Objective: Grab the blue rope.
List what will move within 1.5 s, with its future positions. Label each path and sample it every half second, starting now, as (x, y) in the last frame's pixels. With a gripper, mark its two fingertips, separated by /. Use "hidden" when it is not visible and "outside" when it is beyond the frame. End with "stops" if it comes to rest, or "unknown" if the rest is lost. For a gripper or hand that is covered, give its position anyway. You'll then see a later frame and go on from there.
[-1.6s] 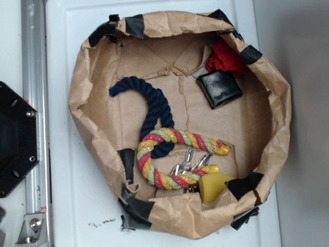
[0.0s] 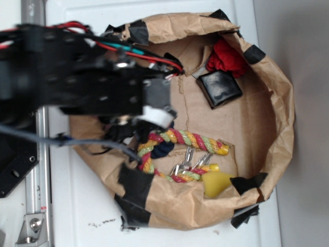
dark blue rope: (152, 113) (162, 109) (168, 105) (164, 95)
multicolored rope: (175, 158) (186, 155) (193, 151) (196, 144)
yellow sponge: (218, 185) (215, 188) stops
black robot gripper: (123, 131)/(139, 95) (151, 121)/(162, 93) (163, 112)/(170, 94) (159, 99)/(166, 84)

